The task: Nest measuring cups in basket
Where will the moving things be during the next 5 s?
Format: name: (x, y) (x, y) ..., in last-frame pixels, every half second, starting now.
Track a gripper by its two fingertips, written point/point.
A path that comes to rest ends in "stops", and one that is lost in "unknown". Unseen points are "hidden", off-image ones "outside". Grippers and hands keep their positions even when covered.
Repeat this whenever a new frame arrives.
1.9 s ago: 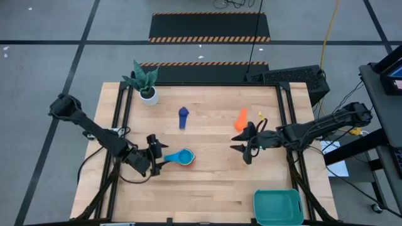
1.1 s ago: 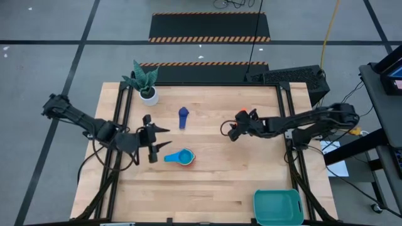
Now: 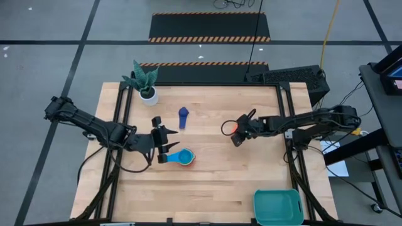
orange measuring cup: (239, 124) (236, 139) (238, 139) (238, 140) (236, 140) (231, 141) (226, 142) (222, 141) (218, 136) (216, 136) (209, 139)
robot's left gripper: (179, 132)/(180, 141) (180, 132)/(182, 141) (181, 132)/(183, 141) (181, 132)/(183, 141) (181, 132)/(183, 141) (181, 132)/(183, 141) (181, 132)/(183, 141) (183, 131)/(185, 140) (185, 127)/(187, 136) (186, 127)/(188, 137) (199, 135)/(200, 145)
robot's right gripper: (235, 136)/(240, 133) (234, 132)/(238, 128) (243, 128)/(248, 125) (241, 132)/(245, 129) (241, 133)/(244, 131) (240, 133)/(241, 133) (233, 131)/(233, 131) (231, 133)/(231, 133) (230, 129)/(230, 129) (227, 131)/(227, 131) (212, 137)/(212, 137)

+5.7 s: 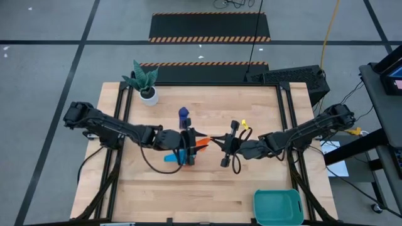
orange measuring cup: (201, 144) (201, 144) (198, 143) (191, 145) (188, 153) (186, 157) (190, 157) (193, 156) (194, 155) (204, 146) (205, 134)
robot's left gripper: (207, 136)/(208, 144) (208, 136)/(208, 139) (208, 137)/(208, 137) (193, 137)/(193, 138) (182, 146)/(182, 146) (182, 153)/(182, 153) (184, 153)/(184, 153) (187, 155)/(187, 155) (189, 152)/(189, 156) (186, 136)/(186, 145) (177, 134)/(179, 141)
robot's right gripper: (211, 138)/(211, 138) (211, 138)/(211, 138) (211, 141)/(211, 140) (216, 154)/(217, 145) (209, 155)/(211, 146) (199, 161)/(199, 152) (199, 159)/(199, 153) (198, 156)/(199, 151) (199, 153)/(199, 152) (214, 142)/(214, 141) (215, 133)/(215, 133)

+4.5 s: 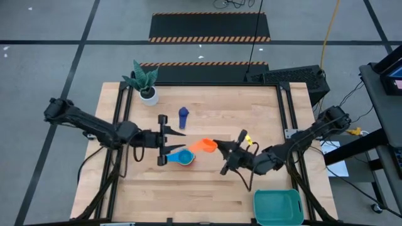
orange measuring cup: (204, 146) (205, 134) (202, 134) (202, 135) (202, 136) (202, 136) (199, 143) (190, 154) (181, 156) stops
robot's left gripper: (186, 136)/(186, 145) (177, 134)/(179, 141) (186, 136)/(188, 143) (189, 131)/(191, 137) (190, 130)/(192, 135) (191, 133)/(191, 133) (188, 141)/(188, 141) (180, 153)/(180, 153) (168, 157)/(168, 157) (171, 156)/(171, 156) (171, 152)/(171, 156)
robot's right gripper: (214, 142)/(214, 141) (215, 133)/(215, 133) (211, 133)/(211, 133) (211, 135)/(211, 135) (212, 135)/(212, 135) (212, 135)/(212, 135) (217, 144)/(218, 139) (225, 151)/(226, 146) stops

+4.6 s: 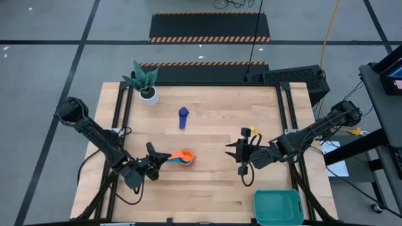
robot's left gripper: (172, 156)/(172, 156) (171, 151)/(171, 157) (170, 152)/(171, 159) (170, 155)/(170, 163) (169, 155)/(169, 164) (168, 150)/(169, 159) (171, 136)/(173, 145) (177, 121)/(180, 129) (180, 112)/(183, 119) (179, 110)/(183, 116) (183, 109)/(187, 115)
robot's right gripper: (225, 151)/(226, 146) (225, 151)/(226, 146) (225, 151)/(226, 146) (225, 151)/(226, 146) (225, 151)/(226, 146) (225, 151)/(226, 146) (225, 151)/(226, 146) (225, 150)/(226, 144) (220, 149)/(221, 144) (204, 152)/(204, 147) (205, 151)/(205, 147)

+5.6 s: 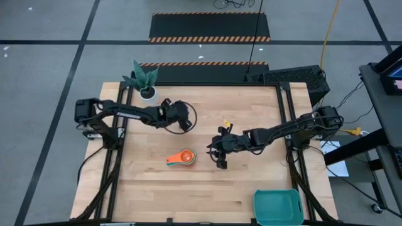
dark blue measuring cup: hidden (183, 117) (184, 118) (190, 119) (196, 124) (197, 124) (197, 124) (198, 126) (197, 127) hidden hidden
robot's left gripper: (181, 108)/(186, 113) (177, 106)/(183, 111) (171, 105)/(177, 110) (178, 108)/(183, 113) (187, 118)/(191, 124) (196, 118)/(199, 124) (196, 116)/(199, 122) (204, 121)/(207, 128) (206, 121)/(208, 128) (192, 117)/(195, 124) (197, 121)/(199, 128)
robot's right gripper: (207, 152)/(207, 147) (209, 152)/(210, 147) (209, 152)/(210, 147) (210, 152)/(210, 147) (211, 153)/(211, 148) (211, 153)/(211, 148) (211, 153)/(211, 148) (211, 153)/(211, 149) (212, 154)/(212, 149) (212, 154)/(213, 149) (218, 155)/(219, 150)

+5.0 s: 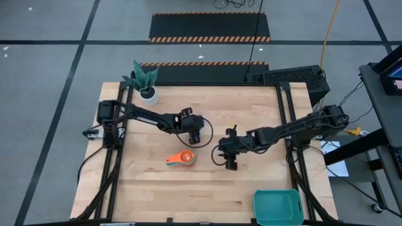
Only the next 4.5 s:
robot's left gripper: (197, 121)/(199, 128) (209, 126)/(210, 133) (207, 129)/(207, 136) (203, 135)/(201, 143) (201, 129)/(199, 136) (189, 117)/(188, 120) (182, 137)/(182, 137) (186, 148)/(186, 148) (191, 139)/(191, 140) (196, 132)/(196, 133)

